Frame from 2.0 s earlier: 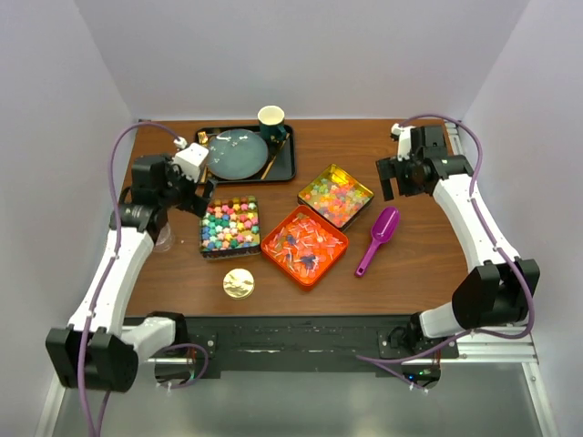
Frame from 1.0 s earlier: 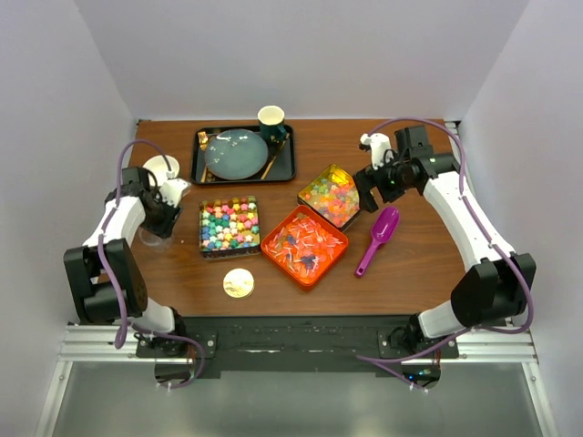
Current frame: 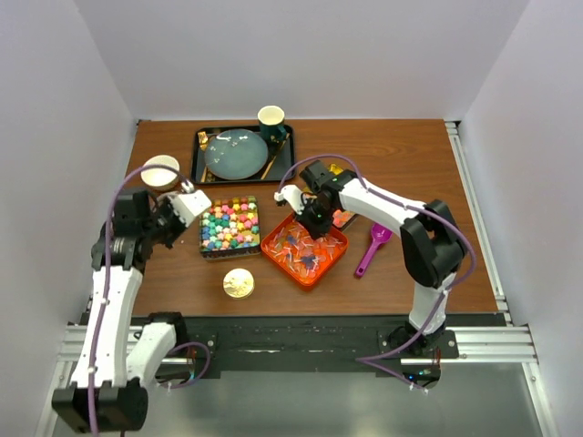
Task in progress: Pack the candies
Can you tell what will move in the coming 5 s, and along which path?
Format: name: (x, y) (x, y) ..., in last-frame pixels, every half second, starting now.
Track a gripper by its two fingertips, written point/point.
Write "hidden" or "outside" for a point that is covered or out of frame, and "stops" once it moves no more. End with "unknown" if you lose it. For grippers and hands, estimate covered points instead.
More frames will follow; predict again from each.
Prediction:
clear glass jar: hidden hidden hidden (289, 277) (304, 276) stops
purple plastic scoop: (379, 238) (379, 238) (379, 238) (379, 238) (379, 238) (379, 238) (376, 238) (369, 170) (313, 183) (313, 188) (309, 196)
orange tray of lollipops: (304, 246) (305, 244) (306, 217) stops
gold tin of gummy candies: (335, 197) (335, 197) (345, 184) stops
robot's left gripper: (183, 222)/(183, 222) (219, 255)/(219, 255) (259, 273)/(259, 273) (286, 288)/(286, 288) (302, 266)/(301, 289) (284, 219)/(292, 239) (281, 193)/(292, 212) (282, 113)/(306, 140) (269, 131)/(282, 144) (279, 180)/(287, 187) (281, 179)/(287, 184)
robot's right gripper: (313, 238)/(313, 238) (306, 219)/(306, 219) (311, 191)/(311, 191) (329, 182)/(344, 171) (365, 240)/(391, 238) (363, 253)/(385, 255) (374, 252)/(381, 253) (374, 191)/(380, 187) (329, 198)/(331, 192) (332, 204)/(333, 197) (324, 205)/(326, 198)

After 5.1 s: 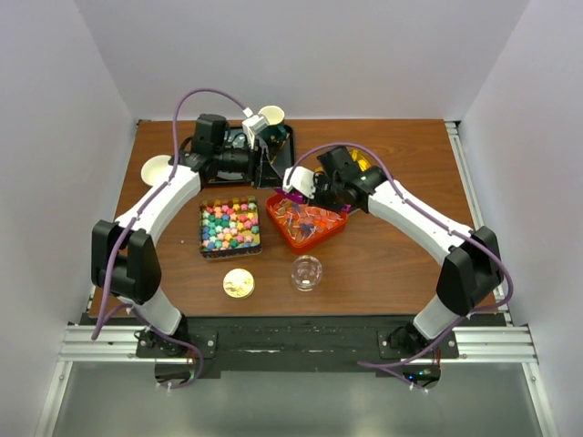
purple plastic scoop: (308, 198) (301, 196) (308, 197) (307, 202) (307, 201) (307, 193) (305, 178) (299, 194) (301, 198) (304, 196) (287, 193)
square tin of star candies: (230, 227) (230, 227) (230, 227) (230, 227) (230, 227) (230, 227) (230, 227) (230, 227) (232, 226) (242, 230) (246, 231)
robot's left gripper: (282, 179)/(287, 184) (284, 182)/(285, 182) (286, 190)/(286, 190) (287, 196)/(287, 196) (288, 194)/(288, 194) (275, 188)/(279, 193) (199, 196)/(212, 202) (195, 217)/(201, 219) (206, 212)/(208, 213) (233, 203)/(234, 204) (190, 190)/(205, 197)
robot's right gripper: (322, 204)/(324, 197) (321, 202)/(322, 194) (324, 205)/(329, 189) (322, 210)/(325, 197) (322, 213)/(324, 204) (327, 202)/(328, 195) (318, 184)/(318, 177) (310, 197)/(310, 190) (318, 202)/(318, 194) (320, 203)/(320, 196) (303, 200)/(303, 193)

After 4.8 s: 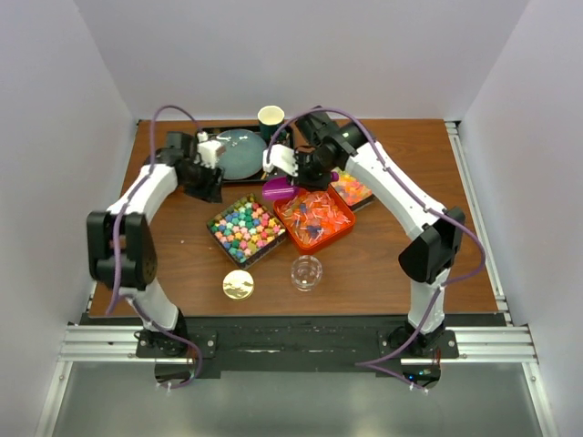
purple plastic scoop: (292, 186) (276, 208) (278, 219) (275, 224) (271, 229) (263, 234) (261, 238) (269, 240) (272, 230) (307, 232) (336, 247)
square tin of star candies: (246, 231) (246, 231) (247, 232) (249, 233) (253, 235) (256, 238) (258, 240) stops
robot's left gripper: (207, 195)/(221, 201) (192, 209)/(201, 223) (206, 225)/(211, 239) (209, 224)/(213, 237) (213, 227)/(216, 238) (216, 230)/(219, 239) (216, 229)/(220, 238) (207, 208)/(213, 218) (197, 188)/(207, 199) (219, 191)/(228, 203) (218, 190)/(228, 199)
robot's right gripper: (309, 190)/(309, 182) (290, 207)/(289, 200) (291, 214)/(289, 207) (296, 214)/(294, 207) (293, 219)/(292, 212) (281, 231)/(279, 224) (274, 237)/(273, 230) (292, 243)/(292, 237) (295, 232)/(294, 226) (335, 238)/(334, 230) (367, 247)/(364, 240)

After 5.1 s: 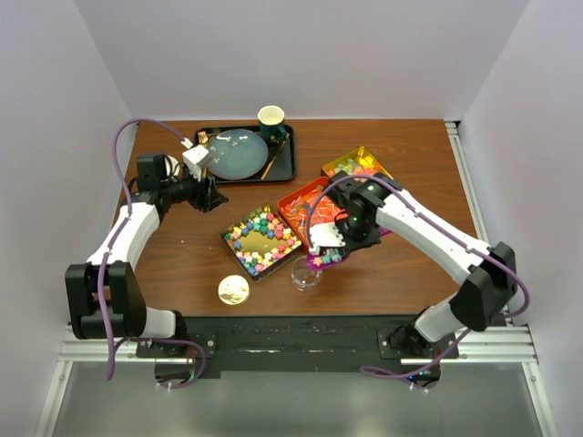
purple plastic scoop: (341, 249) (330, 250) (326, 249) (298, 218) (280, 200) (280, 203) (281, 208) (286, 222) (290, 229) (290, 240) (285, 245)
robot's left gripper: (218, 189)/(228, 198) (217, 188)/(227, 196) (221, 188)/(231, 196) (241, 197)/(241, 197) (249, 201)/(249, 201) (245, 206)/(247, 209) (200, 210)/(213, 232) (204, 226)/(214, 247) (209, 232)/(219, 252) (212, 234)/(221, 255) (215, 237)/(222, 257)
robot's right gripper: (367, 245)/(363, 238) (357, 236)/(353, 229) (359, 230)/(354, 224) (331, 208)/(330, 200) (299, 195)/(299, 187) (298, 199)/(297, 190) (298, 202)/(295, 195) (301, 203)/(295, 197) (298, 207)/(292, 203) (303, 213)/(296, 210) (303, 219)/(297, 214)

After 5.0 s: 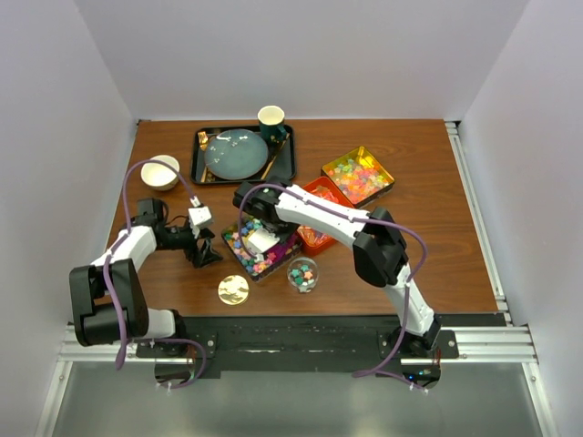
purple plastic scoop: (285, 245) (277, 250) (271, 256) (268, 256) (267, 254) (268, 250) (265, 249) (301, 225) (328, 238) (332, 248) (327, 248)
square tin of star candies: (261, 244) (259, 248) (258, 250) (256, 252) (254, 254) (258, 248) stops
robot's left gripper: (214, 236)/(222, 257) (217, 236)/(224, 255) (216, 235)/(224, 254) (216, 232)/(225, 250) (211, 218)/(221, 235) (206, 206)/(217, 223) (206, 202)/(217, 218) (205, 198)/(218, 212) (207, 195)/(221, 209) (209, 195)/(223, 209) (219, 194)/(232, 208)
robot's right gripper: (303, 218)/(297, 214) (295, 227)/(290, 223) (290, 235)/(285, 231) (288, 240)/(282, 236) (284, 245)/(279, 240) (290, 248)/(286, 243) (290, 249)/(287, 244) (324, 229)/(323, 222) (355, 235)/(352, 228) (362, 235)/(358, 229) (358, 230)/(354, 224)

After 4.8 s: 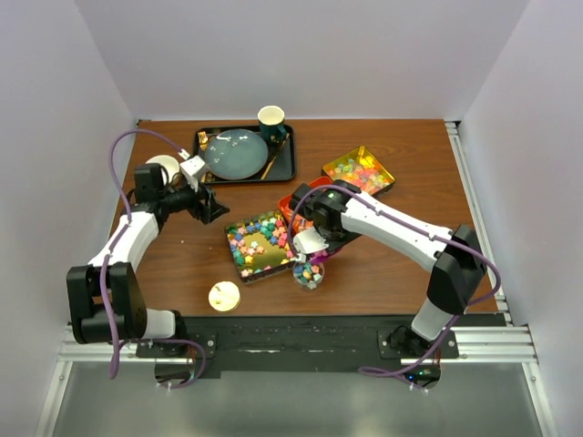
purple plastic scoop: (328, 248) (325, 247) (312, 223) (316, 209) (330, 202) (340, 196) (343, 199) (342, 205) (334, 206) (325, 206) (316, 211)
robot's left gripper: (215, 194)/(229, 208) (229, 196)/(241, 210) (255, 203)/(255, 203) (266, 203)/(266, 203) (258, 195)/(265, 209) (221, 211)/(237, 230) (223, 213)/(238, 231) (224, 213)/(239, 230) (225, 212)/(240, 229) (226, 220)/(240, 236) (226, 221)/(241, 236)
robot's right gripper: (359, 230)/(355, 224) (361, 229)/(357, 222) (346, 224)/(346, 216) (312, 200)/(313, 192) (337, 207)/(338, 200) (357, 195)/(356, 188) (361, 188)/(360, 181) (352, 198)/(350, 191) (363, 204)/(362, 197) (348, 201)/(348, 195) (345, 211)/(344, 205)

